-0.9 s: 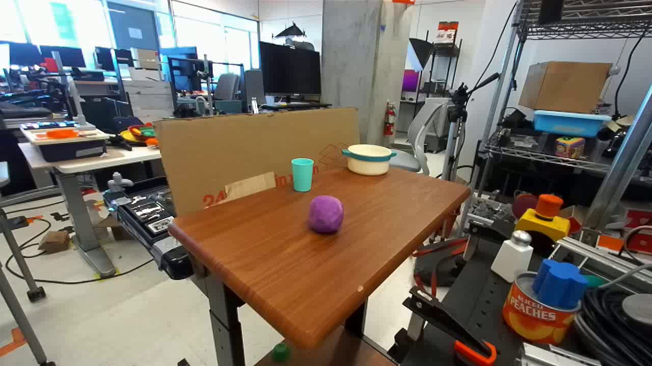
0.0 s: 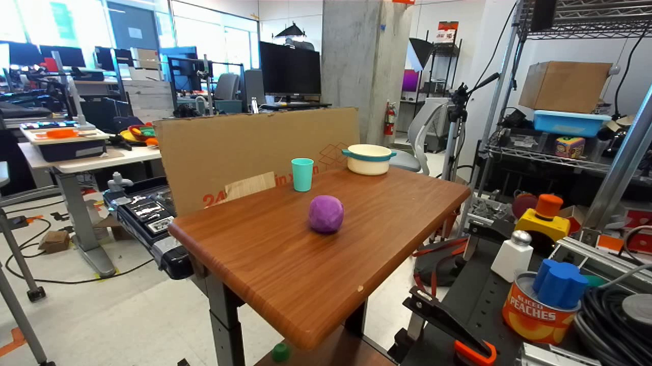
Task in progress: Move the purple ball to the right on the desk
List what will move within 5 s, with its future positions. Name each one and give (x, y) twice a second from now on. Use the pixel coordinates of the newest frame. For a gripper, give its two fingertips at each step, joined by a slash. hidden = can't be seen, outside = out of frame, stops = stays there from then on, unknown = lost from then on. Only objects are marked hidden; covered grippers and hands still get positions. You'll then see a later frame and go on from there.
purple ball: (326, 213) (326, 213) (326, 213) (326, 213) (325, 213) (320, 212) (346, 180) (402, 150) (423, 147) (418, 173) (418, 178)
gripper: (541, 30)/outside (458, 105)/(423, 96) (403, 155)/(364, 161) (370, 176)/(328, 186) (345, 194)/(302, 206) (328, 213)/(305, 220) (348, 184)/(337, 186) (415, 154)/(404, 153) (424, 150)/(414, 148) (421, 178)/(412, 177) (428, 180)/(405, 181)

